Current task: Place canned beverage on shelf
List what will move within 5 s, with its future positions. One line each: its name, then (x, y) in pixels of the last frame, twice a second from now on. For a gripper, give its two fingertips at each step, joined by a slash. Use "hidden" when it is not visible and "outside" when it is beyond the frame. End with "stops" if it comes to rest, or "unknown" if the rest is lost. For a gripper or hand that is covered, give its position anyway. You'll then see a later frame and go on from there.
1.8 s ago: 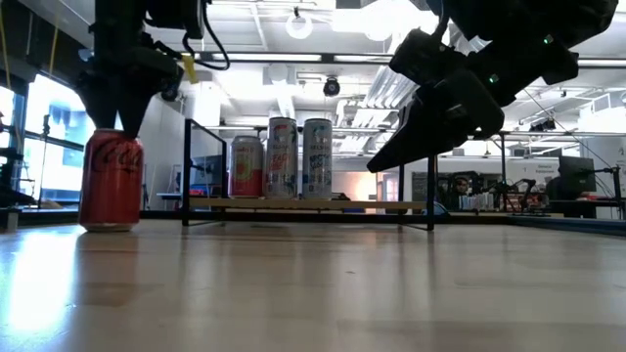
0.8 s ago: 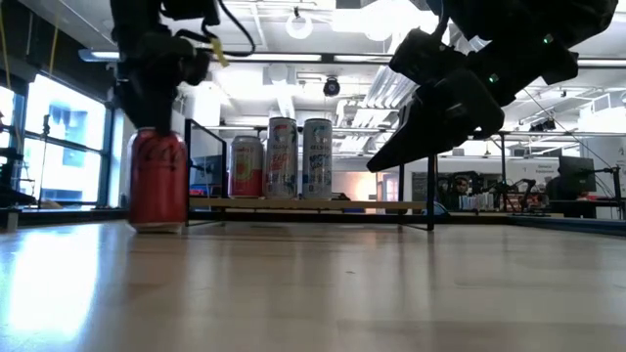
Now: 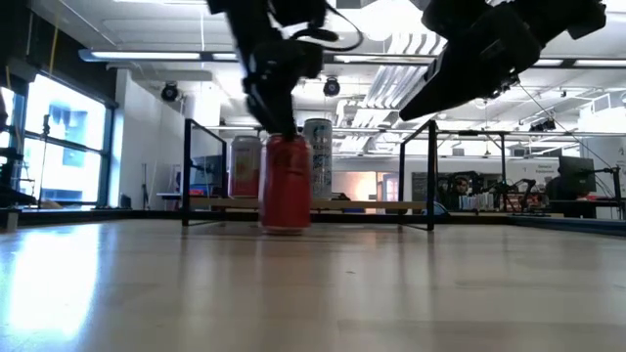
red Coca-Cola can: (286, 184) (330, 184) (337, 183) (341, 184) stops
robot's left gripper: (282, 148)/(288, 142) (331, 147)/(333, 144) (338, 146)/(339, 139) (338, 146)/(342, 138) (338, 147)/(343, 138) (339, 139)/(344, 134) (329, 86)/(332, 72) (281, 97)/(278, 77) (269, 90)/(264, 72) (268, 95)/(262, 77) (268, 95)/(262, 77)
robot's right gripper: (401, 118)/(401, 118) (413, 123)/(413, 123) (413, 120)/(413, 120) (413, 120)/(413, 120) (409, 116)/(409, 116) (395, 101)/(394, 102) (392, 98)/(390, 100) (379, 91)/(375, 98) (348, 102)/(342, 109) (340, 143)/(329, 143) (344, 146)/(335, 149)

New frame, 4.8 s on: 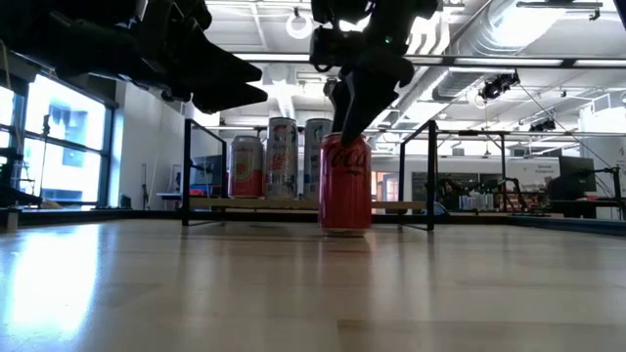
red Coca-Cola can: (344, 185) (343, 185) (347, 171) (355, 120) (367, 144) (363, 153) (361, 161) (363, 166) stops
robot's right gripper: (345, 145)/(334, 147) (342, 154)/(336, 157) (344, 143)/(340, 146) (354, 95)/(358, 98) (363, 119)/(368, 122) (359, 120)/(363, 123) (355, 142)/(359, 143) (358, 150)/(362, 151) (359, 150)/(365, 150) (355, 145)/(361, 145) (369, 132)/(373, 131)

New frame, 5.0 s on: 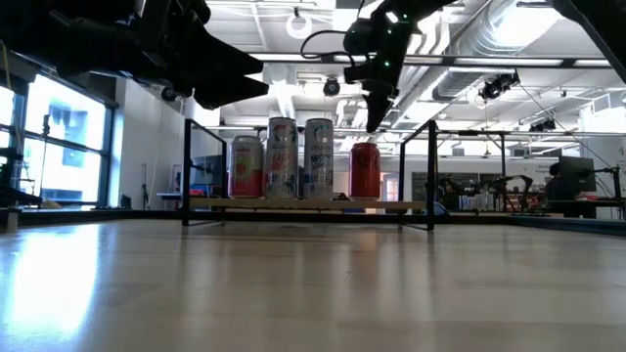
robot's left gripper: (270, 88)/(264, 69) (270, 88)/(264, 69) (270, 88)/(264, 69) (270, 88)/(264, 69) (270, 88)/(263, 69) (270, 88)/(263, 69) (264, 103)/(258, 86) (248, 108)/(246, 105) (246, 112)/(246, 111) stops
robot's right gripper: (369, 132)/(373, 131) (379, 143)/(380, 143) (375, 149)/(375, 149) (371, 143)/(371, 143) (363, 102)/(363, 102) (368, 123)/(368, 123) (499, 82)/(498, 82) outside outside outside outside

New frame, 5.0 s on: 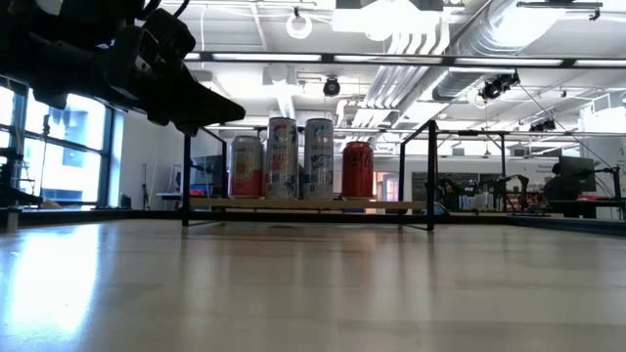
red Coca-Cola can: hidden hidden hidden hidden (600, 164) (398, 108) (359, 131) (369, 155) (361, 155) (361, 155) (363, 163)
robot's right gripper: outside outside outside outside (594, 93)/(568, 109) (402, 63)/(402, 77) (359, 96)/(360, 102) (365, 126)/(367, 129) (358, 126)/(360, 129) stops

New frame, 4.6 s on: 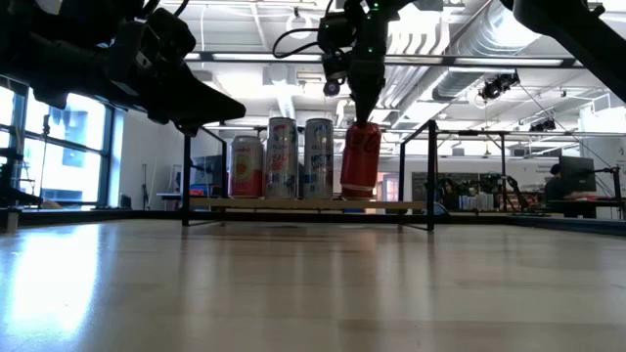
robot's left gripper: (246, 112)/(245, 111) (246, 112)/(245, 111) (246, 112)/(245, 111) (246, 112)/(245, 111) (246, 112)/(245, 111) (243, 114)/(243, 113) (243, 112)/(243, 111) (243, 95)/(243, 94) (215, 88)/(214, 87) (186, 95)/(185, 94) (179, 89)/(178, 88)
robot's right gripper: (360, 127)/(360, 130) (361, 138)/(359, 141) (357, 140)/(356, 141) (358, 140)/(357, 140) (351, 118)/(351, 119) (342, 107)/(342, 108) (331, 121)/(331, 121) (358, 84)/(358, 84) (416, 69)/(416, 69) (464, 69)/(464, 69) (490, 77)/(490, 77)

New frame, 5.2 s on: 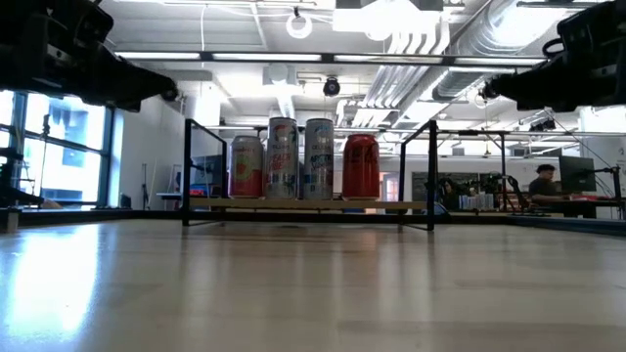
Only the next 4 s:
robot's left gripper: (175, 84)/(174, 84) (156, 68)/(155, 67) (159, 73)/(158, 72) (163, 78)/(162, 77) stops
robot's right gripper: (491, 85)/(491, 85) (488, 88)/(488, 88) (484, 90)/(484, 90) (478, 95)/(478, 95) stops

